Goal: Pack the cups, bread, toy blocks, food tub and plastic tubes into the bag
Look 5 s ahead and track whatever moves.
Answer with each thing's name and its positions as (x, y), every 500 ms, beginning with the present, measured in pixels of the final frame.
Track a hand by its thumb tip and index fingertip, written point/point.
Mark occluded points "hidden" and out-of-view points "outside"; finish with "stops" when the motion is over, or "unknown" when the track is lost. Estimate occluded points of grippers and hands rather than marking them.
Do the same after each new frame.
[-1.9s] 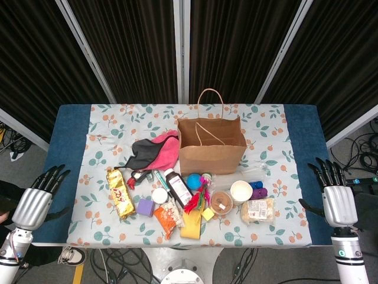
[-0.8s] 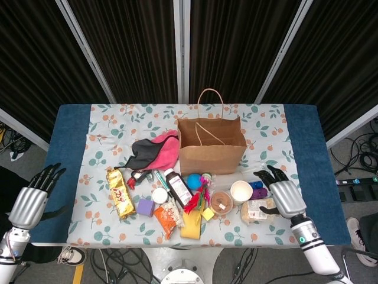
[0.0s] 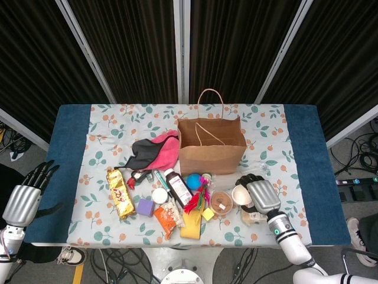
stack of white paper cups: (242, 195) (247, 180) (244, 148) (228, 136) hidden hidden hidden hidden hidden hidden hidden
right robot hand: (242, 206)/(236, 183) (246, 193)/(242, 168) (244, 162)/(241, 134) (234, 149)/(236, 109) (248, 165)/(252, 118) (268, 203)/(266, 164) (269, 229)/(262, 198) (264, 228)/(251, 202) (259, 224)/(241, 201) (257, 223)/(240, 202) (258, 221)/(245, 201)

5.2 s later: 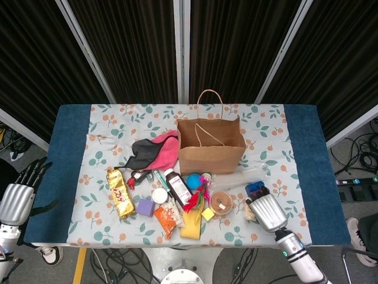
bread in clear wrapper: (260, 208) (263, 192) (247, 143) (232, 116) (227, 121) (224, 127) (222, 134) (219, 142) (225, 144) (213, 150) (208, 152)
left robot hand: (58, 201)/(52, 163) (58, 200)/(53, 162) (60, 198)/(56, 160) (60, 197)/(55, 159) (60, 198)/(56, 160) stops
right robot hand: (259, 220)/(247, 201) (260, 205)/(253, 186) (248, 160)/(248, 141) (231, 130)/(236, 114) (228, 133)/(233, 118) (226, 140)/(231, 127) (224, 145)/(228, 129) (223, 147)/(225, 110) (234, 136)/(249, 91) (231, 134)/(244, 91) (241, 160)/(248, 124)

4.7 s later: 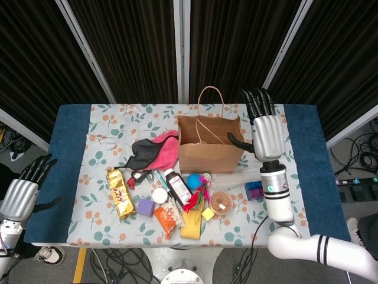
blue and purple toy blocks: (256, 191) (256, 191) (256, 191) (256, 191) (256, 191) (255, 195) (257, 195) (257, 198) (256, 195) (254, 154) (232, 130)
right robot hand: (228, 134)/(242, 91) (250, 178)/(251, 147) (261, 205)/(255, 181) (257, 204)/(252, 180) (255, 202)/(250, 180) (254, 209)/(251, 186) (256, 206)/(252, 184) (257, 209)/(253, 186) (256, 205)/(253, 184) (251, 169)/(255, 141) (232, 144)/(231, 117)

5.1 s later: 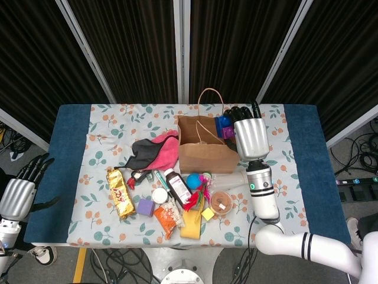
blue and purple toy blocks: (226, 127) (217, 140) (215, 148) stops
left robot hand: (59, 198)/(54, 159) (59, 198)/(54, 159) (60, 199)/(57, 160) (63, 199)/(59, 161) (61, 201)/(56, 162) (58, 199)/(52, 160) (57, 199)/(50, 160) (56, 199)/(48, 160) stops
right robot hand: (227, 140)/(224, 114) (220, 144)/(217, 105) (236, 155)/(237, 114) (245, 202)/(238, 170) (225, 208)/(213, 179) (223, 211)/(211, 189) (227, 217)/(213, 190) (228, 218)/(213, 190) (228, 217)/(213, 189) (228, 218)/(213, 190) (225, 215)/(213, 188)

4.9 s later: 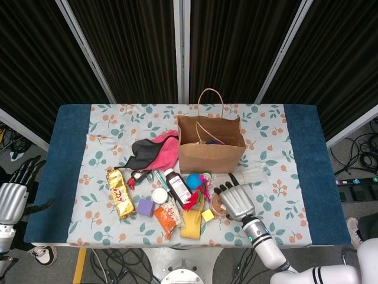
clear round tub of brown food: (221, 203) (212, 196) (214, 154) (229, 112) (206, 123) (205, 131) (197, 141) (194, 145) stops
small yellow cube: (207, 215) (209, 212) (213, 209) stops
left robot hand: (54, 199)/(45, 161) (56, 199)/(47, 160) (58, 198)/(51, 159) (61, 196)/(56, 157) (60, 195)/(53, 156) (61, 195)/(55, 156) (63, 195)/(57, 156) (64, 195)/(58, 156) (63, 196)/(56, 157) stops
right robot hand: (227, 216)/(214, 190) (219, 210)/(209, 182) (221, 175)/(215, 140) (233, 133)/(239, 99) (209, 141)/(206, 107) (209, 146)/(201, 113) (217, 141)/(212, 104) (250, 161)/(246, 130) (257, 181)/(252, 154) (254, 192)/(248, 167) (251, 188)/(246, 164)

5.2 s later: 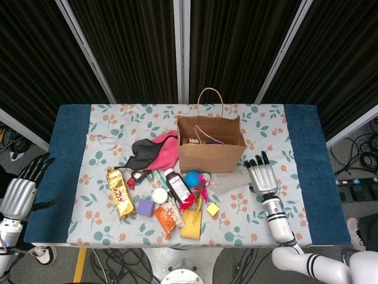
bundle of clear plastic tubes: (239, 179) (239, 182) (257, 170) (284, 142) (267, 112) (247, 117) (249, 116) (245, 117) (231, 125) (225, 130) (224, 130)
left robot hand: (61, 196)/(54, 158) (61, 196)/(55, 158) (64, 197)/(59, 158) (68, 198)/(63, 158) (68, 197)/(61, 158) (64, 196)/(56, 156) (62, 197)/(55, 157) (62, 196)/(53, 156) (60, 194)/(50, 155) (62, 194)/(52, 154) (64, 195)/(57, 155)
right robot hand: (250, 188)/(245, 163) (250, 187)/(247, 167) (269, 177)/(268, 157) (298, 153)/(301, 133) (279, 121)/(281, 101) (258, 123)/(254, 103) (253, 122)/(249, 103) (246, 123)/(241, 105) (228, 132)/(222, 111) (244, 142)/(233, 106) (279, 154)/(268, 109)

